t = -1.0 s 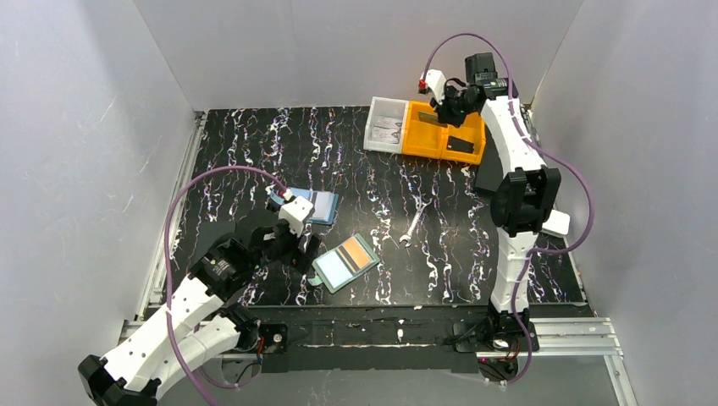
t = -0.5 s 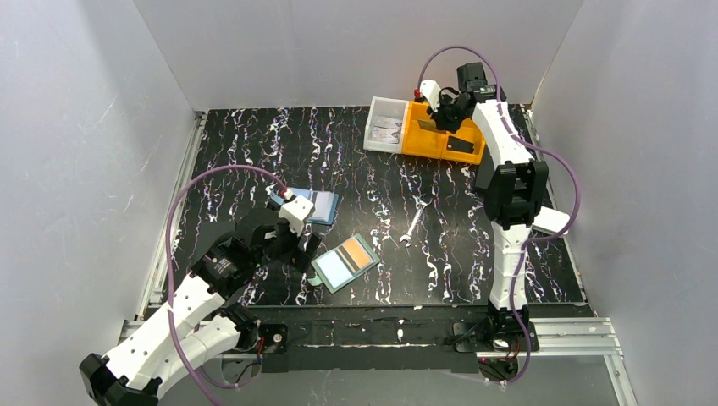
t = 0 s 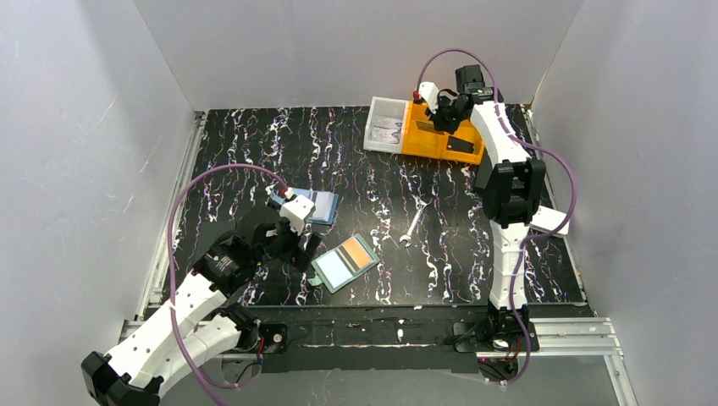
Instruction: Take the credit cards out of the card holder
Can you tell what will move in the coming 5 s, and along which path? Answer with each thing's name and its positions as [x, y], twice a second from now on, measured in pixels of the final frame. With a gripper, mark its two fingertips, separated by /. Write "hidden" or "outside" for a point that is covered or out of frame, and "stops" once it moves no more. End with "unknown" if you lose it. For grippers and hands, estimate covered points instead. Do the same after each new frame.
tan credit card: [427, 127] [423, 133] [421, 140] stops
robot's left gripper: [288, 229]/[316, 250] [289, 230]/[317, 251] [290, 230]/[318, 252] [290, 230]/[318, 252] [290, 230]/[318, 252] [290, 229]/[318, 250] [291, 227]/[320, 244] [311, 246]/[333, 246] [325, 265]/[348, 259] [326, 265]/[359, 265] [327, 270]/[361, 275]
robot's right gripper: [436, 129]/[436, 129] [429, 134]/[429, 134] [425, 142]/[425, 142] [425, 141]/[425, 140] [426, 137]/[428, 132] [428, 132]/[432, 126] [430, 158]/[434, 151] [427, 213]/[431, 203] [429, 211]/[437, 197] stops

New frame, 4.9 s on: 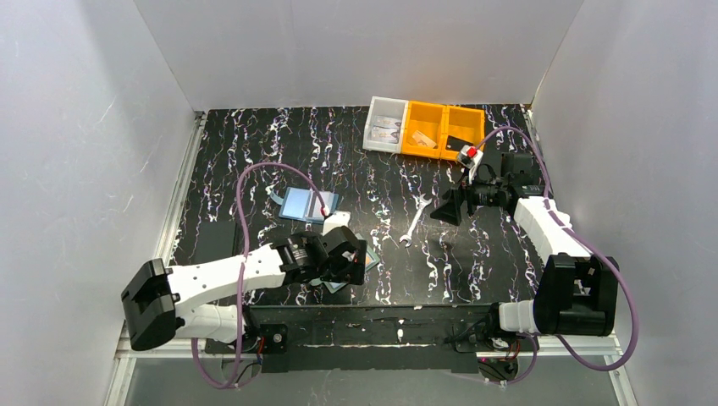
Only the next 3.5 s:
robot's left gripper: [327, 270]/[361, 275] [329, 269]/[361, 271] [303, 272]/[333, 268] [284, 244]/[316, 236] [259, 213]/[292, 205] [255, 197]/[289, 191] [253, 207]/[286, 201] [250, 214]/[283, 209]
robot's right gripper: [431, 213]/[442, 197] [430, 215]/[441, 199] [427, 219]/[436, 203] [437, 214]/[449, 199] [488, 152]/[515, 145] [497, 137]/[527, 133] [499, 141]/[530, 141] [501, 142]/[533, 141]

